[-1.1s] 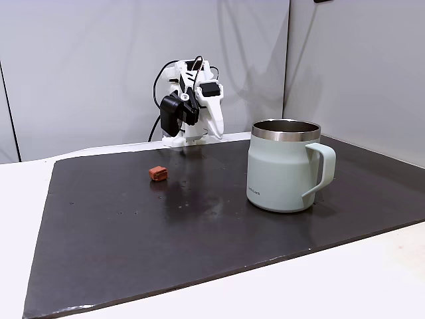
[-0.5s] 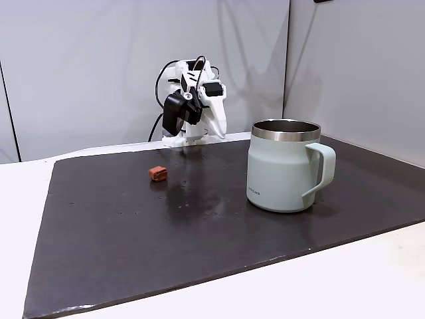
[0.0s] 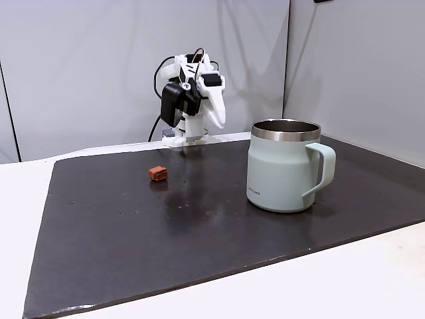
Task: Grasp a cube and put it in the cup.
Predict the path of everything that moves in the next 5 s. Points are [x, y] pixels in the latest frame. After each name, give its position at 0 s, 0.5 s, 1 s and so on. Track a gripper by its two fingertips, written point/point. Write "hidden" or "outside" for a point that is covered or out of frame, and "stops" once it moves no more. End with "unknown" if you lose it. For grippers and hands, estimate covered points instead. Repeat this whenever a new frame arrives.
white robot gripper: [222, 128]/[218, 127] [208, 83]/[205, 96] [190, 99]/[188, 106] [173, 115]/[171, 116] [163, 126]/[162, 123] [165, 134]/[161, 132] [163, 149]/[153, 142] [163, 166]/[151, 155] [164, 178]/[152, 167] [163, 181]/[154, 172] [161, 175]/[154, 167]

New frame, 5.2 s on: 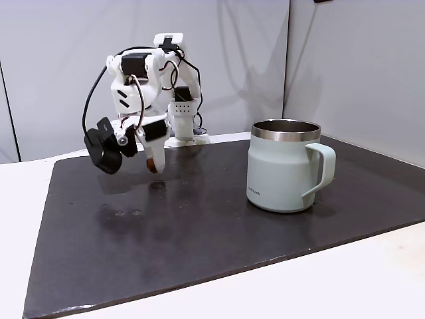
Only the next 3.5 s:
small red cube: [155, 165] [164, 127] [170, 90] [191, 88] [240, 94] hidden hidden hidden
white robot gripper: [160, 173]/[154, 165] [169, 134]/[163, 128] [175, 95]/[169, 92] [196, 92]/[188, 92] [247, 96]/[237, 97] [278, 98]/[264, 103] [295, 97]/[275, 110] [305, 97]/[282, 114]

